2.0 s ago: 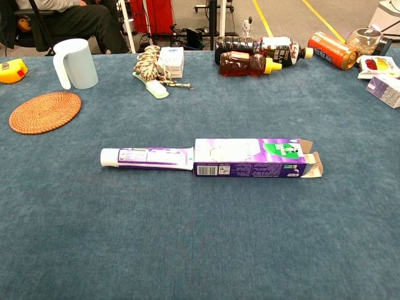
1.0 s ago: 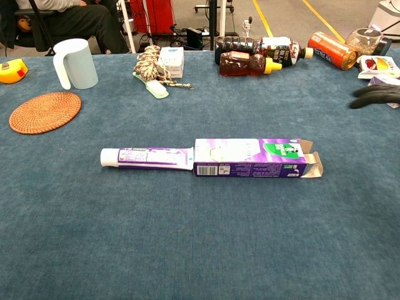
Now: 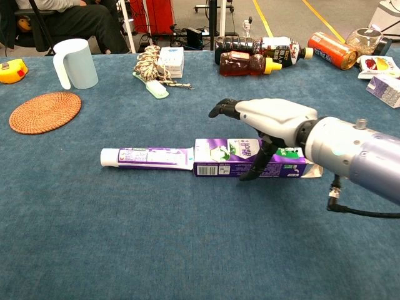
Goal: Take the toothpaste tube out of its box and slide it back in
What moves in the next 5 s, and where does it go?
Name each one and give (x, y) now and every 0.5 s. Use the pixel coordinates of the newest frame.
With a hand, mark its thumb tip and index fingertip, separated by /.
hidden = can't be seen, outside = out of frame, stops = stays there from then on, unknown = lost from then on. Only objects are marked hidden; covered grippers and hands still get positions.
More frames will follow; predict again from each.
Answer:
purple toothpaste box: (256, 158) (255, 147) (284, 129) (295, 122) (295, 122) (295, 122) (257, 127) (232, 133) (227, 134) (229, 134) (235, 133)
right robot hand: (241, 179)/(210, 116) (227, 156)/(206, 99) (263, 112)/(251, 58) (293, 87)/(280, 32) (354, 99)/(332, 46) (351, 127)/(324, 77) (292, 143)/(263, 97) (252, 132)/(231, 75) (225, 107)/(207, 50) (210, 106)/(195, 53) (214, 109)/(201, 58)

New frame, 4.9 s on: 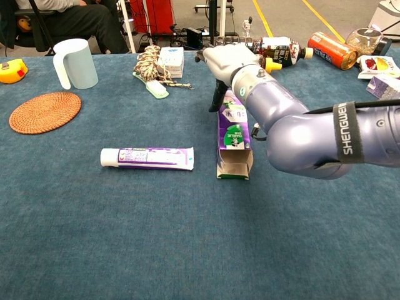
purple toothpaste box: (234, 133) (245, 133) (251, 132) (251, 132) (251, 132) (252, 131) (262, 120) (294, 88) (338, 62) (359, 51) (371, 45)
right robot hand: (210, 111)/(197, 60) (245, 101)/(230, 49) (288, 94)/(267, 46) (294, 107)/(260, 64) (293, 139)/(245, 106) (276, 144)/(239, 116) (274, 129)/(253, 103) (302, 103)/(288, 69) (343, 81)/(334, 40) (365, 73)/(356, 29) (378, 68)/(370, 23)

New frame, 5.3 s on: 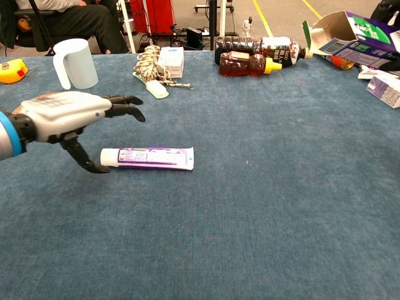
purple toothpaste box: (373, 44) (375, 47) (373, 52) (375, 53) (383, 52) (387, 55) (389, 52) stops
purple and white toothpaste tube: (148, 158) (148, 157) (148, 156) (148, 156) (157, 154) (171, 156) (175, 157) (175, 157) (172, 154) (168, 149) (168, 149)
left robot hand: (109, 171)/(144, 121) (127, 163)/(139, 141) (110, 151)/(120, 130) (93, 151)/(120, 104) (123, 149)/(151, 96) (162, 144)/(189, 89) (181, 146)/(209, 87) (186, 161)/(214, 102) (177, 169)/(205, 113) (162, 168)/(192, 116) (157, 164)/(187, 121)
right robot hand: (379, 68)/(371, 22) (381, 71)/(373, 26) (379, 75)/(371, 30) (381, 76)/(373, 32) (390, 75)/(382, 30) (395, 78)/(387, 33) (398, 75)/(389, 30) stops

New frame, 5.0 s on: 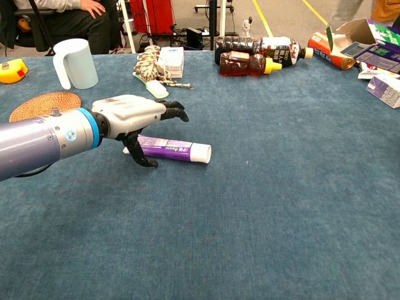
purple toothpaste box: (391, 51) (390, 51) (391, 52) (379, 68) (336, 96) (291, 96) (283, 91) (283, 85) (289, 79) (287, 79) (282, 82)
purple and white toothpaste tube: (168, 149) (168, 149) (162, 144) (152, 112) (148, 51) (166, 43) (175, 49) (181, 54) (176, 59) (186, 67) (197, 72)
left robot hand: (157, 164)/(187, 121) (162, 161)/(179, 139) (161, 154)/(171, 134) (151, 122)/(159, 101) (147, 63)/(156, 38) (166, 56)/(174, 30) (176, 61)/(183, 37) (182, 66)/(191, 44) (177, 71)/(185, 48) (186, 79)/(195, 57) (197, 84)/(205, 61)
right robot hand: (399, 74)/(392, 29) (399, 74)/(391, 29) (399, 76)/(392, 30) (387, 90)/(380, 47) (344, 114)/(333, 75) (297, 113)/(288, 76) (288, 108)/(280, 70) (287, 103)/(279, 64) (292, 97)/(286, 59) (291, 97)/(285, 59) (285, 99)/(280, 61)

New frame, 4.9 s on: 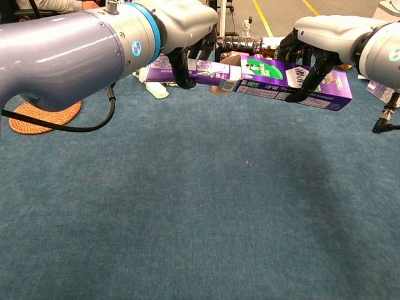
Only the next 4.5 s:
purple toothpaste box: (283, 82) (277, 82) (283, 81) (287, 79) (289, 63) (300, 42) (319, 66) (314, 113) (301, 135) (296, 140)
purple and white toothpaste tube: (195, 72) (204, 73) (221, 67) (238, 69) (267, 57) hidden hidden hidden hidden hidden
left robot hand: (195, 84)/(202, 61) (204, 84)/(213, 61) (218, 80)/(227, 56) (248, 58)/(241, 36) (248, 22)/(250, 1) outside outside outside outside outside
right robot hand: (286, 99)/(281, 61) (280, 100)/(276, 61) (284, 99)/(281, 59) (288, 96)/(286, 57) (291, 81)/(291, 42) (300, 60)/(305, 14) (323, 84)/(318, 43) (319, 129)/(309, 94) (304, 149)/(287, 106) (315, 131)/(287, 72)

